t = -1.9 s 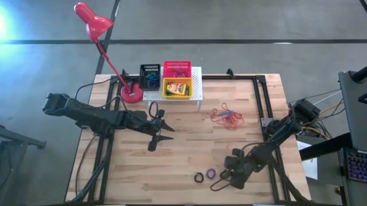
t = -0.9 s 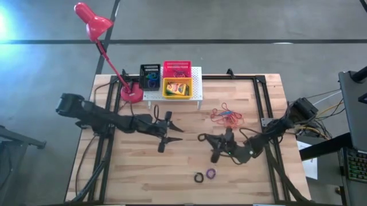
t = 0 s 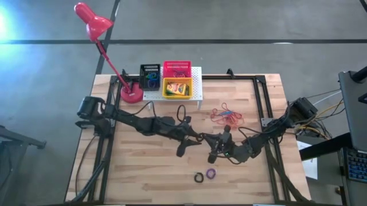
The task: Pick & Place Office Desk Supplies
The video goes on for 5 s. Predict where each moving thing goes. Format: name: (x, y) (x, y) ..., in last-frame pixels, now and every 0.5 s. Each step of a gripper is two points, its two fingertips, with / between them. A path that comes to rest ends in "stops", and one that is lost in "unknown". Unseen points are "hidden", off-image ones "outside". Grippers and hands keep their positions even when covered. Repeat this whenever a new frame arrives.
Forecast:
black hair tie: (200, 137) (196, 136) (166, 100) hidden hidden hidden hidden (151, 78) stops
robot's left gripper: (202, 138)/(201, 144) (198, 139)/(197, 140) (169, 106)/(169, 107) (150, 73)/(151, 74) (151, 74)/(153, 76) (151, 74)/(156, 79) (154, 76)/(158, 84) (166, 109)/(166, 119) stops
robot's right gripper: (203, 135)/(203, 134) (201, 141)/(202, 137) (203, 135)/(207, 130) (203, 131)/(206, 127) (202, 128)/(206, 124) (202, 128)/(206, 124) (204, 131)/(207, 126) (225, 128)/(229, 126) (223, 118)/(226, 114) (221, 118)/(221, 118) (221, 112)/(221, 111)

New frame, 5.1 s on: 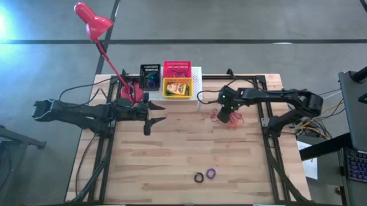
blue rubber band: hidden hidden hidden (203, 129) (202, 128) (200, 129) (201, 129) (202, 130) (202, 135) (203, 140) (203, 141)
robot's left gripper: (165, 109)/(166, 118) (165, 110)/(166, 118) (166, 110)/(167, 119) (176, 117)/(175, 126) (184, 120)/(183, 129) (187, 121)/(186, 131) (199, 126)/(197, 135) (202, 130)/(201, 133) (201, 133)/(201, 133) (194, 138)/(194, 138) (186, 140)/(186, 140)
robot's right gripper: (221, 112)/(222, 110) (221, 118)/(221, 117) (215, 115)/(215, 115) (205, 126)/(205, 126) (202, 129)/(202, 128) (202, 128)/(202, 128) (202, 129)/(202, 129) (201, 130)/(201, 130) (201, 130)/(201, 130) (205, 132)/(205, 131) (206, 138)/(206, 138)

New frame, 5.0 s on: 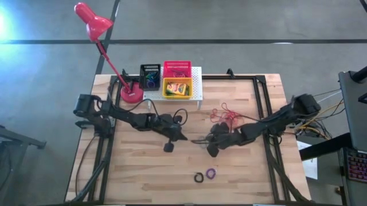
blue rubber band: (203, 141) (203, 141) (203, 141) (203, 142) (204, 142) (201, 138) (192, 125) (187, 109) (184, 92) (181, 74) (182, 73)
robot's left gripper: (186, 140)/(186, 140) (199, 141)/(198, 145) (208, 145)/(205, 151) (206, 147)/(202, 153) (204, 145)/(203, 149) (203, 148)/(203, 148) (196, 138)/(196, 138) (181, 102)/(181, 102) (174, 78)/(174, 78) (176, 66)/(176, 66) (180, 65)/(181, 69)
robot's right gripper: (206, 138)/(206, 138) (214, 146)/(214, 145) (219, 148)/(219, 148) (219, 147)/(219, 147) (218, 147)/(218, 146) (218, 147)/(218, 147) (214, 146)/(214, 146) (205, 152)/(206, 151) (204, 150)/(204, 149) (203, 141)/(204, 140) (203, 139)/(203, 139)

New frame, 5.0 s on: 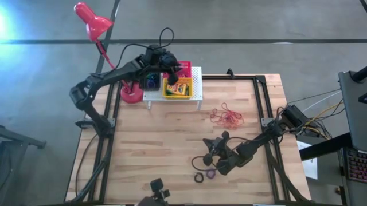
purple hair tie: (211, 173) (211, 173) (211, 173) (211, 173) (211, 173) (205, 162) (200, 150) (199, 140) (198, 131) stops
robot's left gripper: (180, 65)/(181, 69) (174, 64)/(177, 70) (172, 71)/(175, 78) (171, 111)/(170, 118) (170, 121)/(169, 128) (170, 120)/(169, 127) (177, 123)/(176, 130) (188, 126)/(188, 133) (198, 126)/(197, 136) (198, 125)/(198, 134) (199, 128)/(198, 129)
robot's right gripper: (203, 139)/(203, 139) (203, 138)/(203, 137) (202, 146)/(203, 144) (205, 165)/(205, 159) (210, 173)/(209, 167) (210, 167)/(210, 166) (197, 137)/(197, 137) (199, 129)/(199, 128) stops

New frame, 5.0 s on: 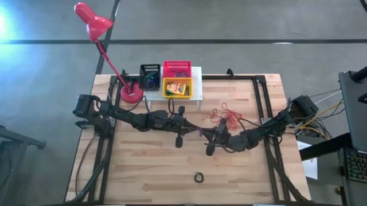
purple hair tie: (201, 132) (198, 142) (197, 149) (197, 149) (197, 149) (197, 151) (197, 149) (192, 136) (166, 81) hidden hidden
robot's left gripper: (199, 128)/(198, 129) (195, 130)/(195, 130) (187, 134)/(187, 135) (194, 144)/(194, 149) (195, 139)/(195, 144) (197, 146)/(197, 150) (197, 145)/(196, 148) (197, 139)/(197, 139) (164, 78)/(164, 78) (149, 68)/(152, 70) (151, 68)/(156, 73)
robot's right gripper: (200, 129)/(200, 129) (200, 138)/(201, 134) (203, 142)/(206, 136) (210, 145)/(213, 140) (211, 144)/(214, 140) (211, 143)/(214, 139) (211, 143)/(214, 139) (211, 142)/(214, 138) (211, 138)/(214, 134) stops

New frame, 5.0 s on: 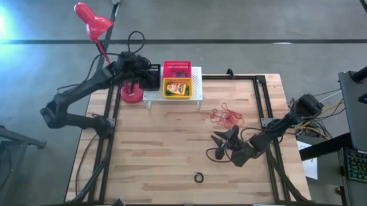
red rubber band: (231, 121) (231, 121) (231, 121) (231, 121) (231, 121) (231, 121) (231, 121) hidden hidden (228, 140) hidden
robot's left gripper: (151, 68)/(156, 73) (173, 96)/(174, 104) (176, 111)/(177, 118) stops
robot's right gripper: (211, 136)/(214, 132) (222, 134)/(225, 132) (237, 129)/(243, 126) (235, 125)/(241, 122) (232, 116)/(236, 113) (226, 115)/(226, 115) (220, 115)/(220, 114) (201, 139)/(201, 139) (224, 131)/(225, 130) (225, 133)/(229, 130) (220, 131)/(220, 131)

